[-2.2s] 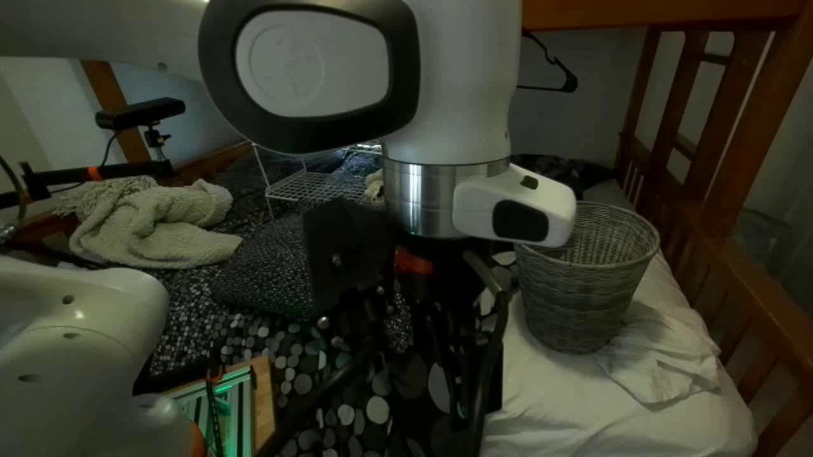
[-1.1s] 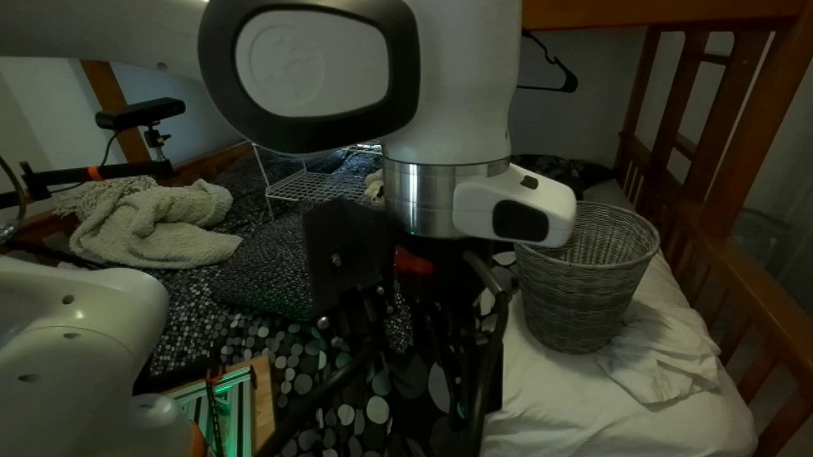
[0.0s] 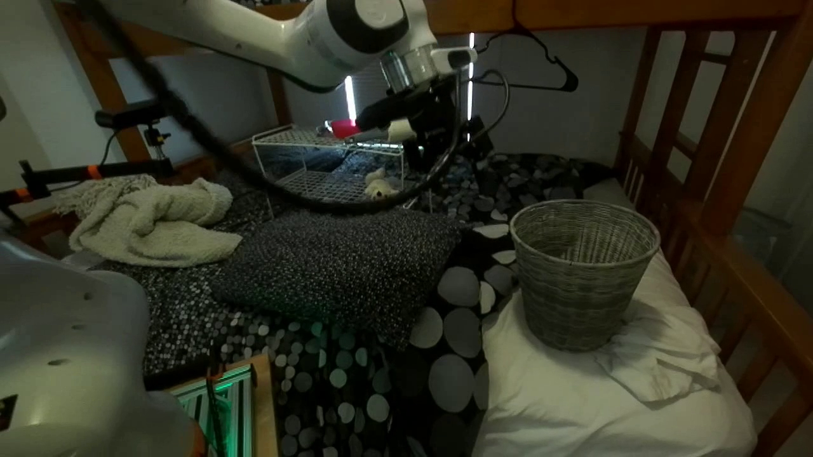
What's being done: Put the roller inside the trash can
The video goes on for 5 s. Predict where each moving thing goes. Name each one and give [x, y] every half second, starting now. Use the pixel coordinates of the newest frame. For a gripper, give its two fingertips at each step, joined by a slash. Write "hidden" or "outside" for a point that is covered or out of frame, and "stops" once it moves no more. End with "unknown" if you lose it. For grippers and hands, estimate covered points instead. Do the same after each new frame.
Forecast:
gripper: [483, 186]/[441, 194] [486, 153]/[448, 165] [480, 142]/[444, 158] [426, 115]/[402, 134] [404, 106]/[385, 126] [417, 103]/[400, 115] [402, 100]/[389, 104] [404, 100]/[391, 104] [391, 105]/[379, 102] [360, 120]/[353, 106] [358, 135]/[350, 118]

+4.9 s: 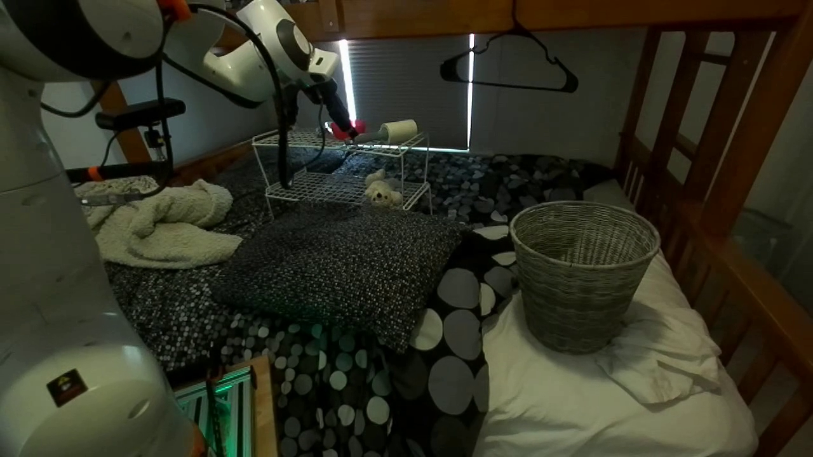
white lint roller with blue-grey handle: [393, 132] [393, 132] [393, 132] [393, 132] [393, 132] [393, 132] [396, 131] [403, 127] [411, 123] [426, 127] [428, 169]
gripper: [357, 135]/[349, 118] [348, 124]/[335, 105] [332, 137]/[317, 118] [346, 149]/[331, 136] [365, 137]/[349, 128] [368, 141]/[352, 130] [368, 141]/[360, 136] [365, 144]/[360, 140] [383, 116]/[380, 113] [397, 108]/[396, 107] [392, 153]/[395, 150]

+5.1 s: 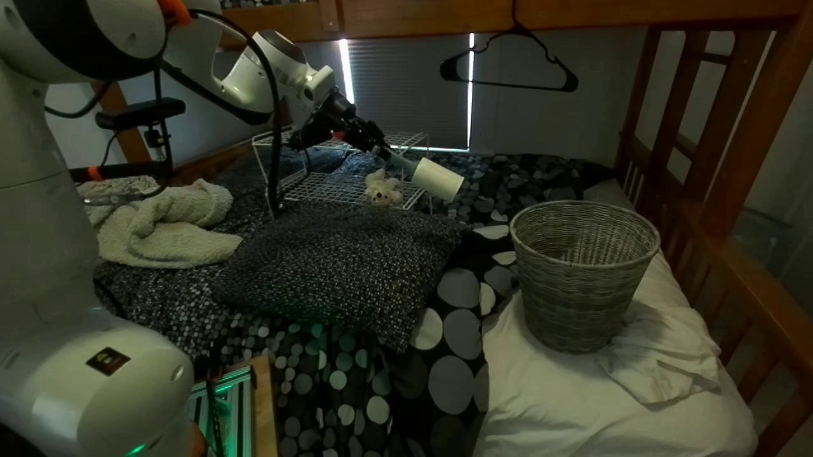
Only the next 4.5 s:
white lint roller with blue-grey handle: [428, 175] [434, 180] [476, 195] [522, 202] [540, 219] [544, 234] hidden hidden [564, 289] [564, 289]
gripper: [391, 156]/[394, 153] [395, 161]/[399, 158] [434, 174]/[435, 169] [478, 189]/[476, 181] [512, 218]/[511, 207] [513, 225]/[514, 214] [507, 228]/[510, 205] [495, 207]/[493, 168] [400, 149]/[385, 120] [389, 143]/[372, 116]

